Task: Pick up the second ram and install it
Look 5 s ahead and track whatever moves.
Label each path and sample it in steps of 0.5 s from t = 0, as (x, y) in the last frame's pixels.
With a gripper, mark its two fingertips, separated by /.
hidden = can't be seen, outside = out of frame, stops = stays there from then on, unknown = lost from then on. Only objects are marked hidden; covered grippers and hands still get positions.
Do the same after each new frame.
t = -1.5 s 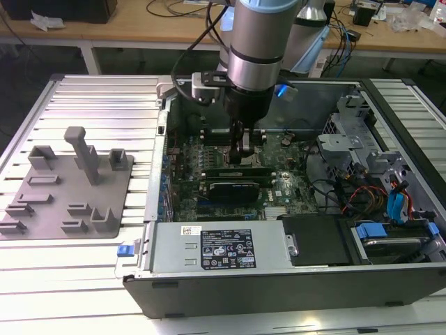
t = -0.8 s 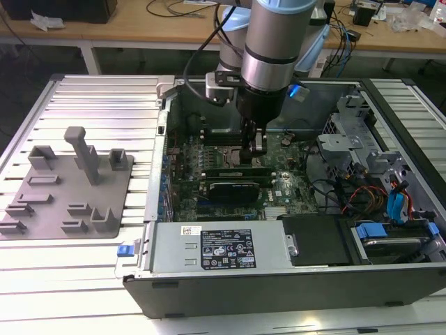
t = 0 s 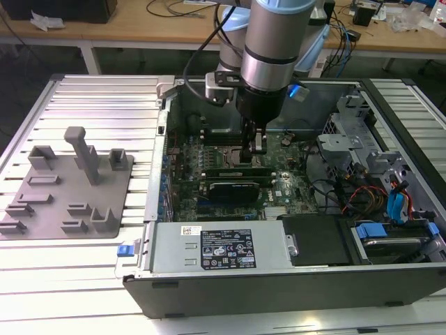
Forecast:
gripper: (243, 170)/(243, 170) (242, 170)/(242, 170) (242, 171)/(242, 171) (242, 171)/(242, 171) (246, 171)/(246, 171) (257, 171)/(257, 171) (264, 171)/(264, 171) (265, 174)/(265, 174) stops

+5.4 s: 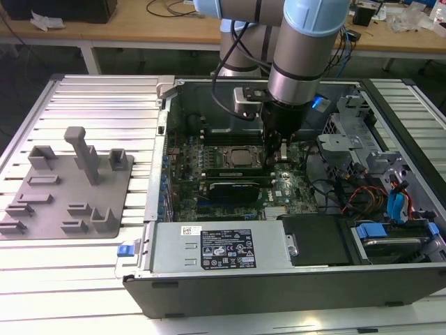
gripper: (265, 177)/(265, 177) (264, 177)/(264, 177) (265, 177)/(265, 177) (266, 172)/(266, 172) (266, 170)/(266, 170) (263, 170)/(263, 170) (256, 170)/(256, 170) (246, 170)/(246, 170) (239, 170)/(239, 170) (230, 170)/(230, 170) (225, 171)/(225, 171)

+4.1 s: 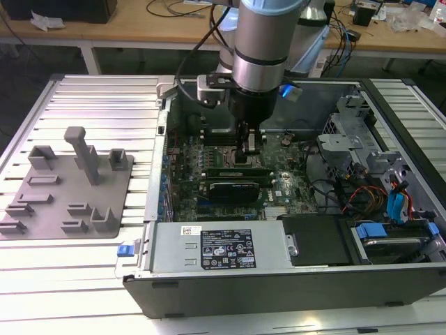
gripper: (237, 170)/(237, 170) (229, 170)/(229, 170) (225, 172)/(225, 172) (225, 172)/(225, 172) (224, 174)/(224, 174) (224, 174)/(224, 174) (224, 176)/(224, 176) stops

